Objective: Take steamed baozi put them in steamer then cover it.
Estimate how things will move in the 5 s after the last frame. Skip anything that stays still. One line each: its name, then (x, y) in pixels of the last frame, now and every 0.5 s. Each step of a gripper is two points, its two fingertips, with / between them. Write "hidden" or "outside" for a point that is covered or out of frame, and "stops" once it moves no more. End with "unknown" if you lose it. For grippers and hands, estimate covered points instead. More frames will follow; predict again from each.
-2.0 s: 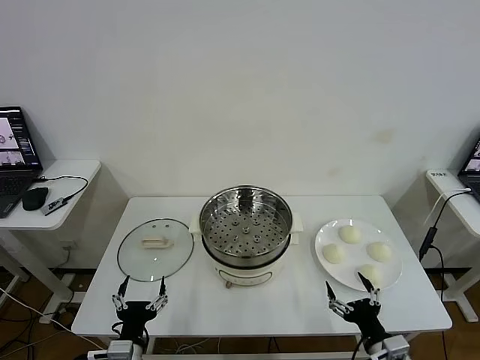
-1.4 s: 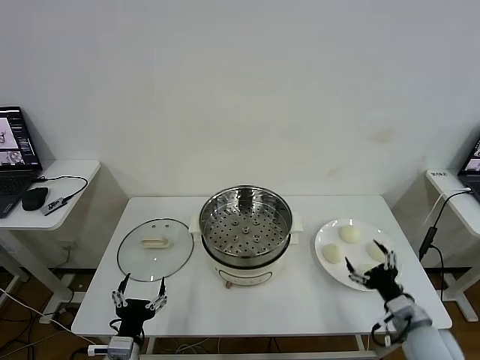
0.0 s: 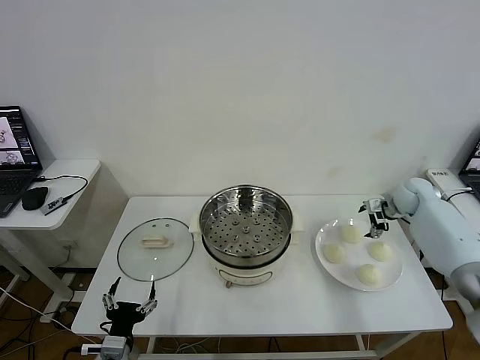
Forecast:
white baozi: (349, 234) (349, 234) (349, 234) (351, 233) (355, 229) (345, 197) (300, 178) (276, 184) (258, 195) (241, 206) (239, 206)
robot's left gripper: (122, 275)/(155, 280) (122, 276)/(154, 280) (122, 276)/(155, 280) (122, 276)/(155, 281) (122, 275)/(155, 279) (126, 272)/(159, 277) (121, 270)/(154, 275) (115, 267)/(149, 271) stops
robot's right gripper: (361, 213)/(365, 236) (354, 221)/(358, 243) (351, 223)/(353, 243) (354, 229)/(355, 243) (358, 221)/(360, 236) (348, 188)/(350, 204) (296, 166)/(301, 184) (251, 187)/(261, 203) (237, 198)/(251, 209) (235, 202)/(250, 212) (235, 195)/(256, 210)

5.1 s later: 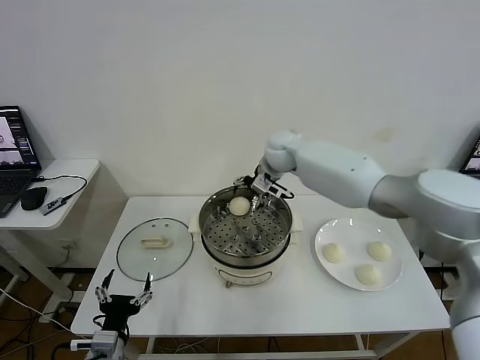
white baozi: (333, 253) (333, 253) (333, 253) (333, 253) (333, 252) (332, 250) (335, 242) (326, 214) (287, 194) (237, 207) (230, 214)
robot's left gripper: (116, 268)/(150, 271) (122, 264)/(157, 269) (125, 260)/(159, 267) (120, 262)/(154, 268) (120, 264)/(153, 270) (119, 264)/(152, 270) (118, 264)/(152, 269) (123, 262)/(156, 268) (118, 262)/(151, 268) stops
robot's right gripper: (237, 192)/(258, 208) (280, 181)/(295, 205) (335, 201)/(344, 228) (344, 228)/(350, 254) (334, 240)/(339, 264) (333, 242)/(336, 261) (337, 239)/(340, 256) (334, 202)/(336, 221) (283, 180)/(284, 201) (239, 200)/(239, 220) (224, 211)/(223, 231)

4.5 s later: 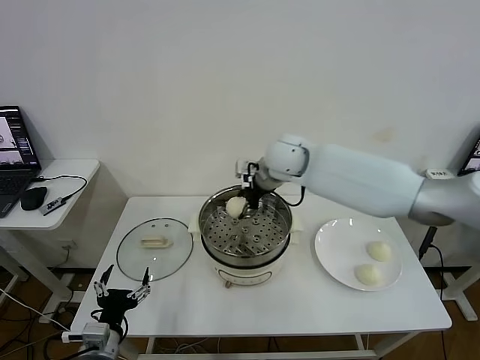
white baozi: (237, 207) (230, 214) (223, 220) (218, 224) stops
white baozi: (368, 274) (368, 274) (368, 274) (368, 274) (368, 274) (368, 274) (368, 274) (369, 274) (371, 269) (365, 244) (323, 199)
robot's left gripper: (115, 263)/(149, 266) (116, 265)/(149, 266) (116, 265)/(150, 266) (120, 264)/(153, 266) (126, 264)/(159, 267) (124, 268)/(157, 271) (122, 270)/(155, 273) (119, 271)/(152, 273) (118, 270)/(152, 272) (121, 268)/(154, 270) (117, 268)/(150, 270)
robot's right gripper: (239, 200)/(239, 220) (224, 211)/(223, 231) (224, 211)/(222, 236) (243, 198)/(245, 225) (314, 209)/(321, 237) (364, 241)/(371, 269) (377, 259)/(383, 286) (367, 265)/(371, 286) (370, 263)/(374, 281) (367, 235)/(370, 253) (320, 191)/(324, 209)

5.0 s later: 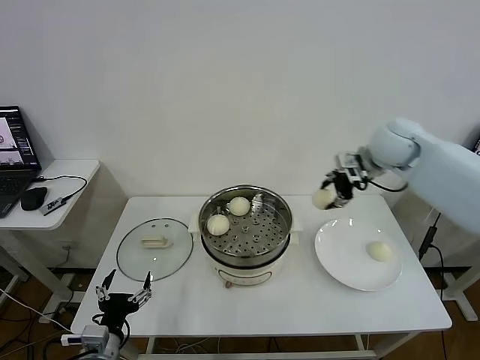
white baozi: (323, 199) (296, 214) (268, 228) (241, 243) stops
robot's right gripper: (320, 191)/(324, 209) (262, 200)/(271, 218) (233, 225)/(248, 239) (232, 241)/(250, 252) (231, 240)/(256, 254) (240, 218)/(263, 237) (300, 192)/(313, 218) (366, 215)/(373, 242) (391, 231)/(394, 257) (382, 238)/(384, 261) (380, 241)/(381, 260)

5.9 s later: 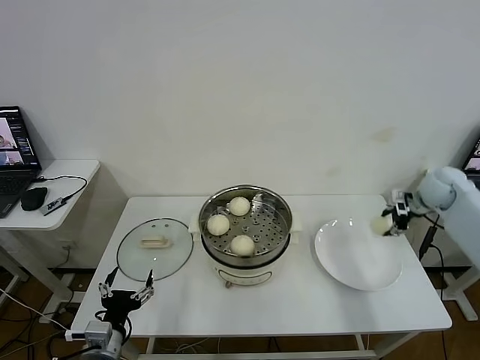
white baozi: (382, 225) (331, 201) (286, 200) (265, 212) (260, 220) stops
robot's left gripper: (120, 265)/(153, 268) (121, 264)/(154, 266) (118, 264)/(152, 266) (117, 263)/(150, 265) (119, 263)/(152, 265) (118, 262)/(151, 264) (118, 261)/(151, 263) (115, 257)/(148, 259) (112, 242)/(142, 253) (135, 231)/(149, 249) (144, 223)/(153, 241)
robot's right gripper: (381, 217)/(383, 234) (338, 183)/(339, 203) (283, 191)/(283, 211) (265, 205)/(265, 224) (263, 212)/(263, 230) (264, 199)/(263, 225) (275, 181)/(266, 208) (306, 168)/(284, 189) (376, 198)/(345, 207) (399, 247)/(366, 251) (406, 264)/(372, 266)

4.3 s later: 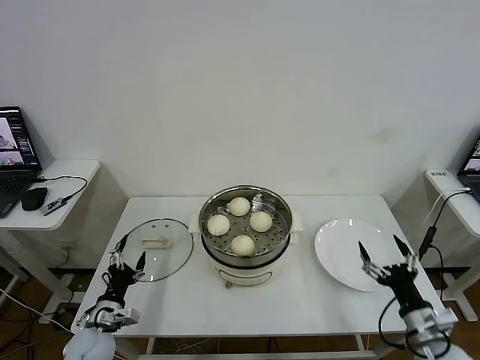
glass lid with cream handle: (155, 250) (155, 250) (155, 247) (155, 243) (153, 241) (146, 237) (138, 233) (138, 229) (167, 223) (201, 215) (222, 213)
robot's left gripper: (127, 235)/(146, 251) (142, 226)/(152, 244) (148, 219)/(155, 238) (152, 216)/(156, 230) (154, 221)/(155, 223) (149, 217)/(150, 218) (134, 213)/(134, 214) (135, 203)/(136, 204) (164, 199)/(165, 201) (199, 192)/(199, 193) (225, 187)/(226, 188)
robot's right gripper: (392, 231)/(360, 237) (404, 259)/(371, 262) (408, 268)/(374, 269) (407, 270)/(374, 271) (405, 271)/(372, 271) (402, 271)/(368, 272) (397, 269)/(363, 272) (391, 268)/(357, 271) (382, 268)/(349, 272) (377, 270)/(345, 275) (377, 272)/(345, 277)

